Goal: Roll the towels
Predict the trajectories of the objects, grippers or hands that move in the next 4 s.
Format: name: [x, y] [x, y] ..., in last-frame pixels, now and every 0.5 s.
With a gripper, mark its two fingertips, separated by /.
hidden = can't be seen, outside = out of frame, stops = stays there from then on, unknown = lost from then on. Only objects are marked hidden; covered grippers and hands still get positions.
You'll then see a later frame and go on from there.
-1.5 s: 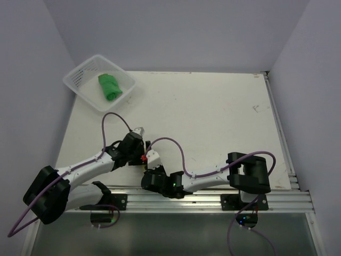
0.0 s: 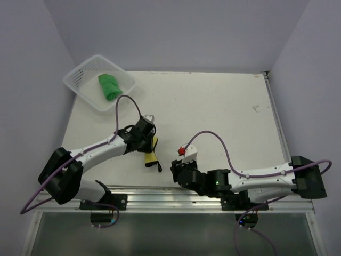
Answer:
yellow rolled towel: [151, 152] [121, 100] [100, 90] [99, 98] [100, 99] [99, 98] [99, 98] stops
robot's left gripper: [148, 148]/[152, 149] [120, 81]/[125, 81] [87, 78]/[93, 77] [94, 98]/[100, 98] [92, 98]/[103, 96] [90, 95]/[101, 93] [93, 85]/[106, 81] [115, 100]/[132, 101] [122, 113]/[140, 115]
robot's right gripper: [171, 167]/[181, 163] [180, 155]/[190, 152] [183, 147]/[195, 145] [184, 146]/[195, 144] [183, 147]/[194, 145] [182, 146]/[192, 144] [180, 139]/[192, 137] [201, 117]/[214, 118] [209, 116]/[226, 119]

